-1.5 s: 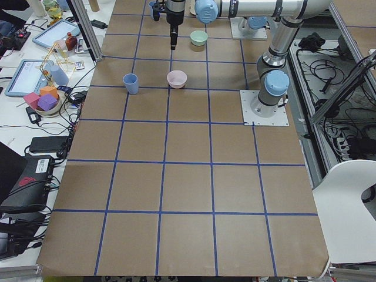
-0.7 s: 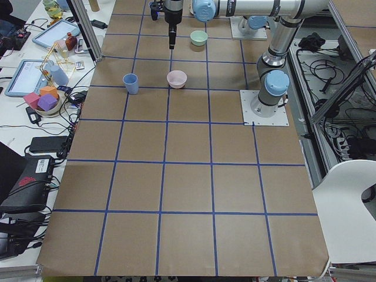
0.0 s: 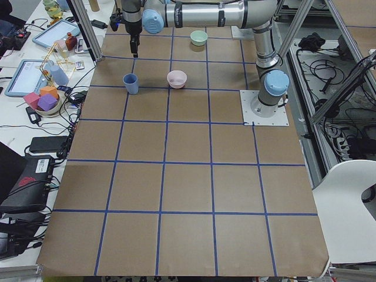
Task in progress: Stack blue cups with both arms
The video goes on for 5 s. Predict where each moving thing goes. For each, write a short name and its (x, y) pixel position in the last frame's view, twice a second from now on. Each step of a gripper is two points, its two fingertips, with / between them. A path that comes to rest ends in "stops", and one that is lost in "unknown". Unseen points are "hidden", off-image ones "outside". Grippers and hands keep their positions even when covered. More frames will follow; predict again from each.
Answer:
blue cup: (131, 84) (131, 84) (131, 84) (133, 78) (138, 62) (160, 56) (183, 51) (193, 50) (195, 52) (196, 54) (197, 54)
robot's left gripper: (135, 58)/(137, 47) (131, 73)/(133, 62) (132, 77)/(135, 69) (133, 76)/(133, 76) (138, 58)/(138, 58) (164, 43)/(164, 43) (186, 42)/(186, 42) (193, 44)/(193, 44) (194, 47)/(193, 46) (190, 42)/(188, 35) (179, 33)/(176, 22)

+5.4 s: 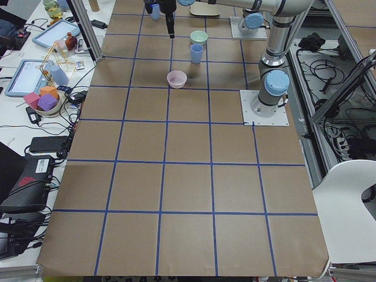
blue cup: (154, 10) (154, 10) (154, 10) (154, 10) (154, 10) (154, 10) (154, 8) (153, 2) hidden hidden (194, 33)
robot's left gripper: (173, 39)/(172, 27) (170, 47)/(170, 36) (173, 48)/(173, 36) stops
robot's right gripper: outside outside outside outside (151, 3)/outside (154, 7)/(156, 2) (156, 6)/(156, 6) outside (169, 3)/(169, 3) (185, 18)/(185, 17) (192, 26)/(192, 26)

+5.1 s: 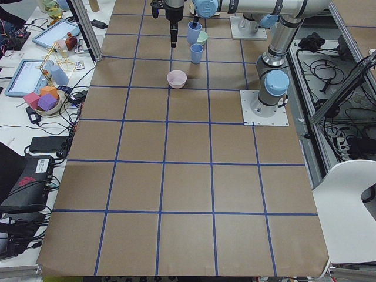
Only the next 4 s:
blue cup: (194, 33) (195, 35) (197, 37) (197, 40) (197, 44) (197, 48) stops
robot's right gripper: (194, 27)/(194, 27) (198, 31)/(198, 31) (198, 34)/(199, 33) (199, 35)/(199, 35) (196, 38)/(197, 34) (189, 30)/(190, 21) outside outside outside

